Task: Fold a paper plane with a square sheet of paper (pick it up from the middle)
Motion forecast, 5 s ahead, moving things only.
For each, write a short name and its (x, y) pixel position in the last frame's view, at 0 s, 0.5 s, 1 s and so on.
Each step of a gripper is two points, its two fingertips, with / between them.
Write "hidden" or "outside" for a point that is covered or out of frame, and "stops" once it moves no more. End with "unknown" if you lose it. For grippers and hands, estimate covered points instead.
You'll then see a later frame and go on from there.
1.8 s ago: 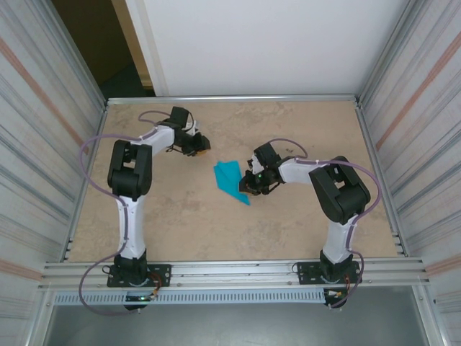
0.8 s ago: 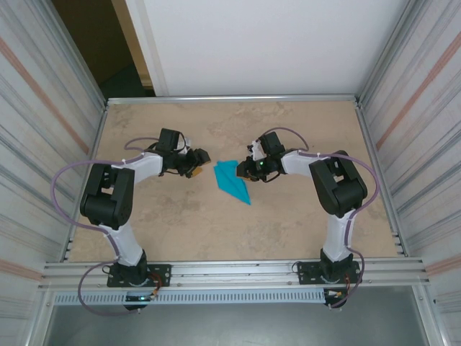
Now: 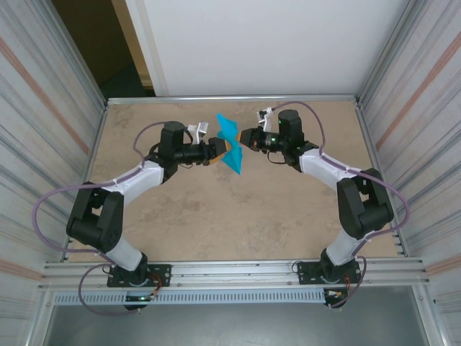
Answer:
blue folded paper: (229, 143) (230, 136) (231, 130) (231, 130) (221, 134) (206, 145) (204, 154) (213, 159) (223, 168) (229, 172) (230, 172)
robot's left gripper: (224, 154)/(230, 149) (232, 143)/(235, 141) (233, 139)/(235, 138) (233, 140)/(234, 140) (222, 144)/(222, 144) (206, 160)/(207, 160) (208, 166)/(209, 167) (211, 168)/(215, 171) (229, 180)/(238, 184) (233, 176)/(246, 180) (191, 175)/(207, 171)
robot's right gripper: (236, 138)/(236, 138) (235, 126)/(235, 126) (237, 124)/(237, 125) (241, 125)/(244, 129) (263, 132)/(272, 137) (280, 142)/(291, 148) (286, 146)/(296, 153) (285, 146)/(295, 153) (284, 146)/(295, 154) (279, 149)/(290, 157) (234, 166)/(245, 169)

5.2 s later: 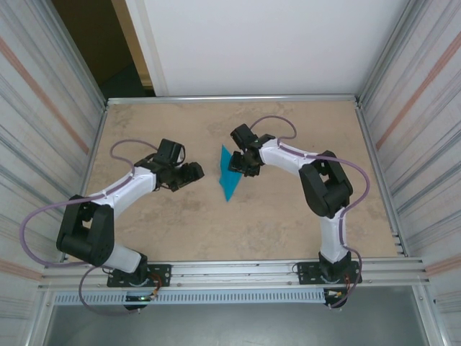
blue folded paper: (230, 172) (233, 172) (238, 171) (243, 169) (248, 171) (251, 169) (252, 169) (258, 170) stops
robot's left gripper: (187, 182)/(201, 175) (193, 179)/(206, 171) (202, 176)/(214, 169) (221, 184)/(227, 181) (239, 179)/(242, 178) (247, 181)/(249, 181) (247, 184)/(249, 183) (247, 184)/(249, 183) (247, 184)/(249, 184) (251, 176)/(255, 176) (263, 182)/(266, 182)
robot's right gripper: (233, 169)/(243, 172) (239, 171)/(241, 171) (246, 167)/(247, 168) (247, 167)/(248, 167) (250, 170)/(251, 172) (252, 170)/(255, 172) (258, 169)/(263, 175) (271, 167)/(277, 172) (265, 172)/(271, 177) (269, 169)/(274, 174) (284, 167)/(289, 173)

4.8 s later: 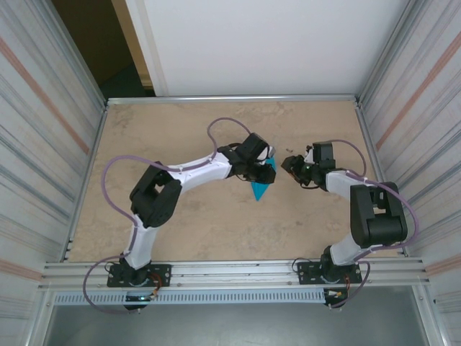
blue folded paper: (261, 172) (259, 171) (251, 170) (244, 169) (241, 169) (240, 169) (241, 169) (247, 168) (251, 169) stops
robot's left gripper: (269, 179)/(272, 179) (254, 181)/(257, 181) (244, 181)/(247, 180) (239, 182)/(241, 181) (239, 182)/(241, 181) (238, 182)/(241, 181) (229, 174)/(236, 172) (238, 180)/(247, 183) (243, 178)/(251, 185) (247, 180)/(253, 187) (248, 184)/(252, 189)
robot's right gripper: (282, 165)/(287, 170) (283, 168)/(289, 174) (264, 168)/(271, 174) (254, 168)/(259, 172) (250, 168)/(253, 170) (248, 168)/(249, 168) (252, 169)/(252, 169) (256, 171)/(256, 171) (261, 173)/(261, 174) stops

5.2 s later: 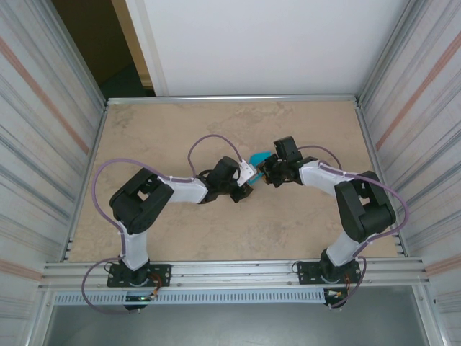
blue folded paper: (255, 168) (254, 170) (252, 172) (248, 169) (243, 166) (242, 165) (252, 170) (257, 171) (258, 173) stops
robot's left gripper: (248, 184)/(251, 189) (246, 184)/(248, 187) (242, 187)/(245, 189) (236, 184)/(238, 186) (235, 181)/(238, 182) (234, 185)/(236, 185) (242, 179)/(243, 181) (242, 181)/(244, 183) (245, 183)/(246, 184) (245, 184)/(247, 186) (248, 183)/(251, 187)
robot's right gripper: (259, 169)/(262, 175) (265, 165)/(272, 176) (270, 164)/(278, 175) (261, 169)/(270, 178) (249, 172)/(258, 178) (247, 170)/(256, 176) (253, 164)/(262, 170) (262, 169)/(270, 176) (269, 172)/(278, 180) (267, 171)/(275, 180) (267, 172)/(272, 177)

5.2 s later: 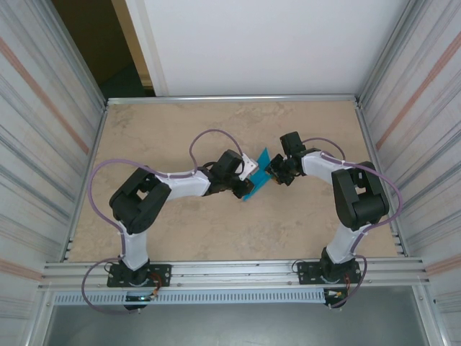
blue folded paper: (258, 176) (258, 176) (258, 176) (258, 176) (265, 180) (269, 184) (268, 183) stops
robot's left gripper: (250, 184)/(252, 187) (240, 174)/(241, 175) (234, 169)/(234, 170) (242, 185)/(243, 186) (250, 192)/(251, 192) (255, 196)/(255, 196) (256, 195)/(257, 195) (260, 196)/(260, 196) (260, 198)/(261, 198) (260, 198)/(261, 198) (257, 196)/(260, 197)
robot's right gripper: (267, 172)/(272, 177) (270, 159)/(281, 170) (280, 162)/(291, 173) (284, 166)/(294, 177) (286, 165)/(295, 176) (291, 169)/(300, 180) (291, 180)/(300, 190) (274, 183)/(283, 190) (271, 184)/(281, 190) stops

